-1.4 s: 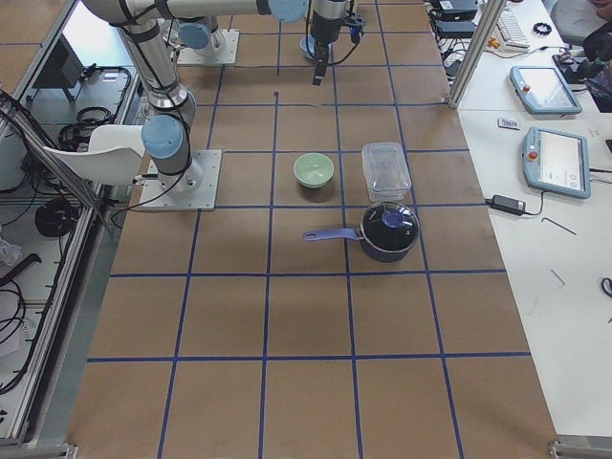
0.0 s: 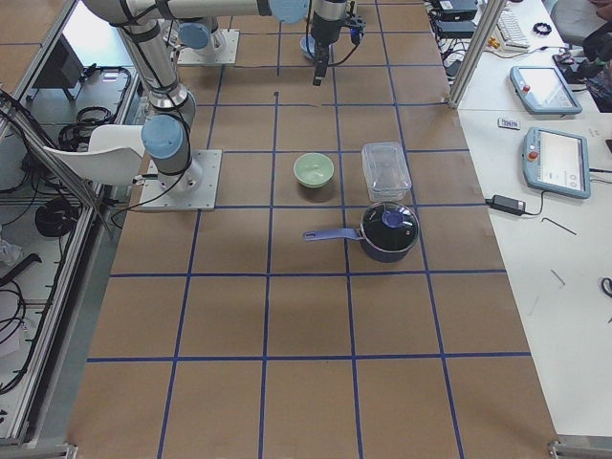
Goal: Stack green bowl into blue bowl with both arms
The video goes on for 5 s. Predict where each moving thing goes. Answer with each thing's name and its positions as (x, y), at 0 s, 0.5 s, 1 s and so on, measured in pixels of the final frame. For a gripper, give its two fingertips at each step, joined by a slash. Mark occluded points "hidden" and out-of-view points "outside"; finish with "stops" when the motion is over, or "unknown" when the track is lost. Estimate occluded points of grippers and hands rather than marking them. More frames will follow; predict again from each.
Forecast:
blue bowl: (315, 47) (315, 47) (315, 47) (315, 47) (315, 47) (315, 47) (315, 47) (317, 45) (323, 61) (330, 79) (334, 89)
right gripper: (317, 86)/(317, 82) (317, 86)/(317, 83) (317, 87)/(317, 83) (317, 87)/(317, 84) (317, 88)/(317, 84) (318, 93)/(319, 89) (319, 128)/(320, 124) (318, 154)/(318, 149) (315, 159)/(316, 155) (311, 164)/(313, 159) (315, 158)/(316, 154)
left gripper: outside outside outside outside outside outside outside (317, 39)/(317, 36) (322, 53)/(322, 50) (327, 69)/(327, 66) (332, 69)/(332, 66)

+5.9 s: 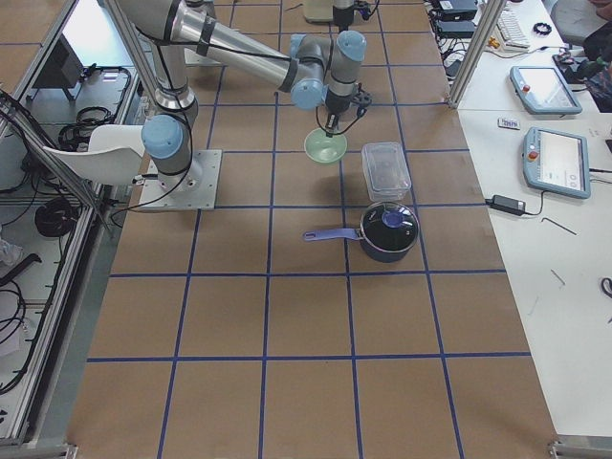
green bowl: (325, 146) (343, 117) (347, 99) (342, 91) (337, 82) (337, 85) (338, 91) stops
right gripper: (329, 136)/(330, 133) (347, 107)/(347, 104) (352, 90)/(352, 87) (347, 83)/(347, 80) (342, 75)/(342, 72) (339, 76)/(339, 72) (342, 78)/(341, 74) (358, 75)/(357, 71) (358, 75)/(357, 71) (345, 78)/(345, 74) (334, 80)/(334, 77)

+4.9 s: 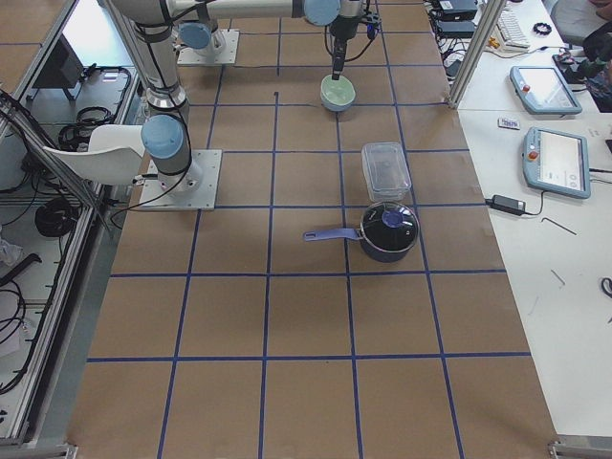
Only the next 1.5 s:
right gripper: (336, 80)/(336, 77) (330, 80)/(330, 77) (325, 80)/(325, 77) (320, 80)/(320, 77)

